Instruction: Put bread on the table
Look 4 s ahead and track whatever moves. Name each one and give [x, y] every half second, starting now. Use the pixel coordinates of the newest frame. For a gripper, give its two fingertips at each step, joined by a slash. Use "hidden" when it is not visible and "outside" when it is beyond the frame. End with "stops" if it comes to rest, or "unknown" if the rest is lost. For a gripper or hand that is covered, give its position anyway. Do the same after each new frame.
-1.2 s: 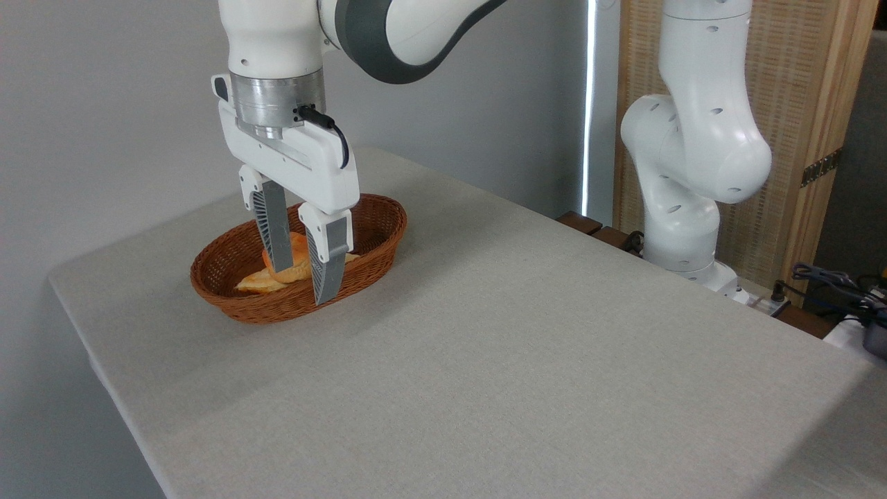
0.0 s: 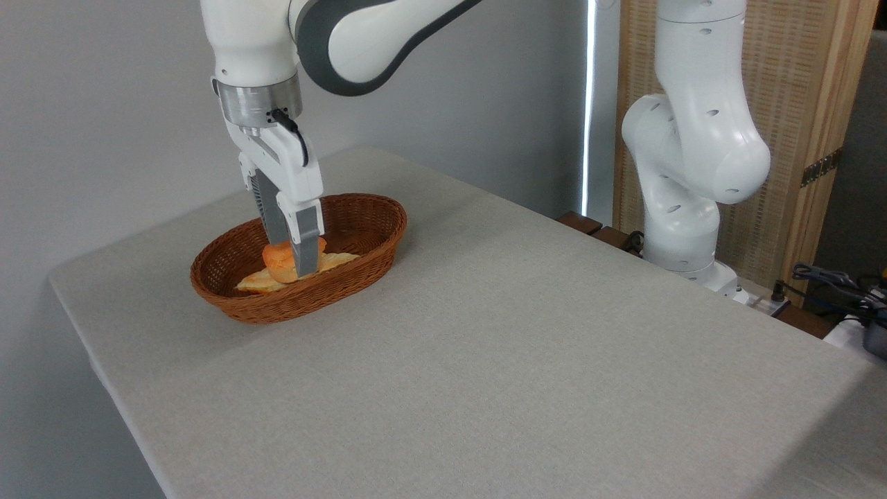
round golden bread roll: [294, 258] [295, 253] [297, 243] [298, 243] [298, 242] [281, 235] [282, 258] [302, 304] [322, 351]
robot gripper: [308, 274]/[280, 251] [305, 268]/[283, 244] [306, 261]/[286, 238] [304, 257]/[287, 238] [302, 252]/[290, 240] [285, 241]/[273, 231] [290, 262]/[274, 249] [315, 305]/[296, 289] [341, 348]/[317, 330]

